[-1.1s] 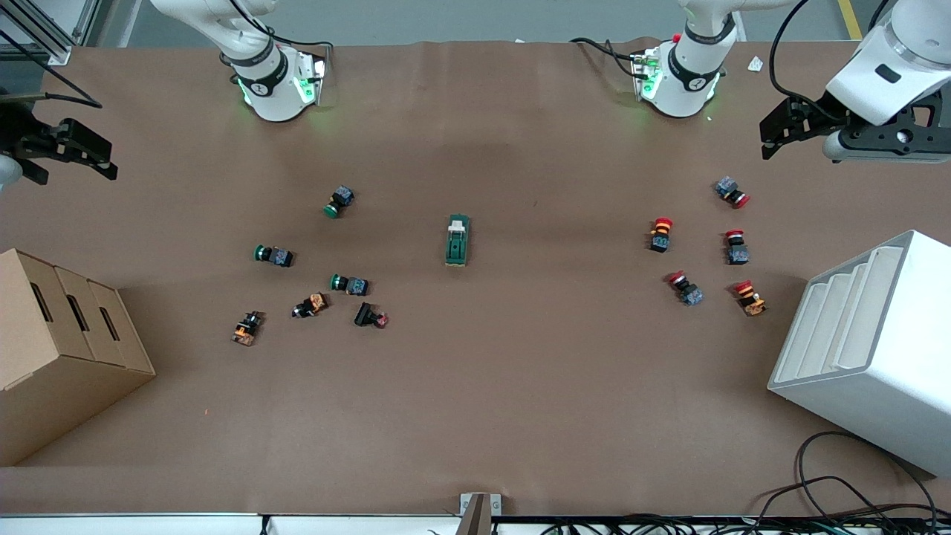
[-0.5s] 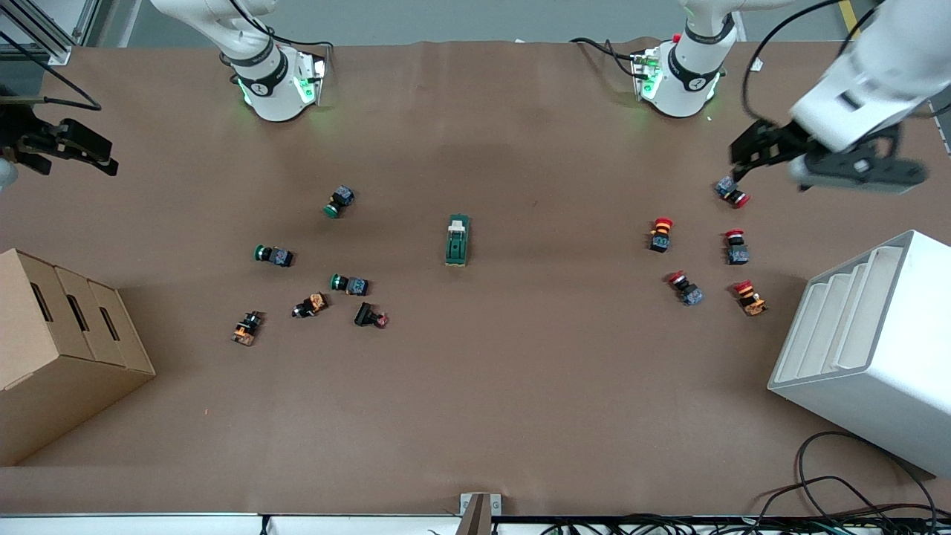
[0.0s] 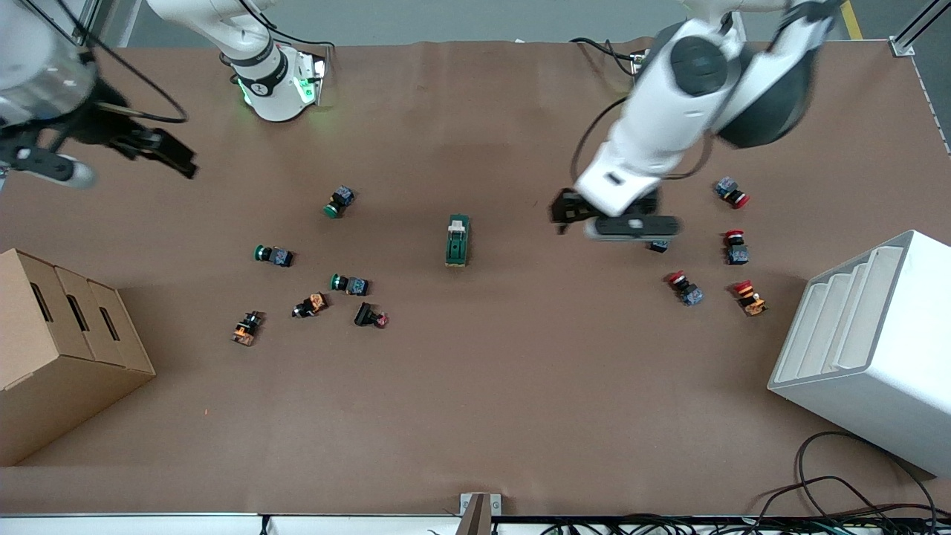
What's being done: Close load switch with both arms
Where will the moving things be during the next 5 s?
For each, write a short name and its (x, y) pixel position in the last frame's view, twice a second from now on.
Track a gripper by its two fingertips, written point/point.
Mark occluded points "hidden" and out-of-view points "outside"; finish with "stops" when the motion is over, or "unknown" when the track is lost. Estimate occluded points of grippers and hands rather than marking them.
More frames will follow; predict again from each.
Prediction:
robot's left gripper: (565, 230)/(615, 231) (472, 222)/(515, 216) (445, 213)/(484, 207) (437, 213)/(473, 212) (441, 220)/(477, 222) stops
robot's right gripper: (138, 156)/(192, 173) (314, 170)/(356, 197) (369, 219)/(404, 246) (410, 225)/(441, 254) (434, 226)/(463, 253) (442, 221)/(470, 245) (447, 223)/(474, 245) (458, 216)/(485, 237) stops

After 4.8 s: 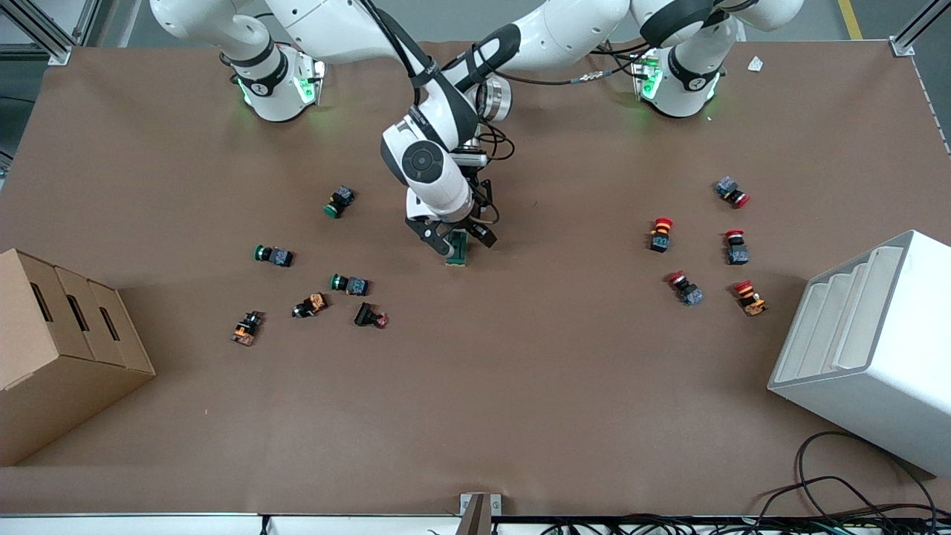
white load switch lever: (456, 232) hidden hidden hidden (455, 259) stops
robot's left gripper: (441, 221)/(476, 223) (441, 222)/(476, 224) (440, 223)/(475, 225) (440, 224)/(476, 226) (440, 225)/(475, 227) (437, 227)/(473, 227) (434, 225)/(474, 217) (480, 254)/(526, 237) (600, 280)/(656, 261) (734, 256)/(797, 245) (792, 190)/(857, 190)
robot's right gripper: (461, 219)/(487, 241) (459, 235)/(485, 260) (456, 246)/(482, 271) (452, 257)/(478, 282) (426, 276)/(454, 300) (309, 293)/(349, 311) (167, 298)/(218, 300) (97, 256)/(154, 257) (76, 231)/(137, 232) (67, 192)/(130, 194) (67, 184)/(129, 185)

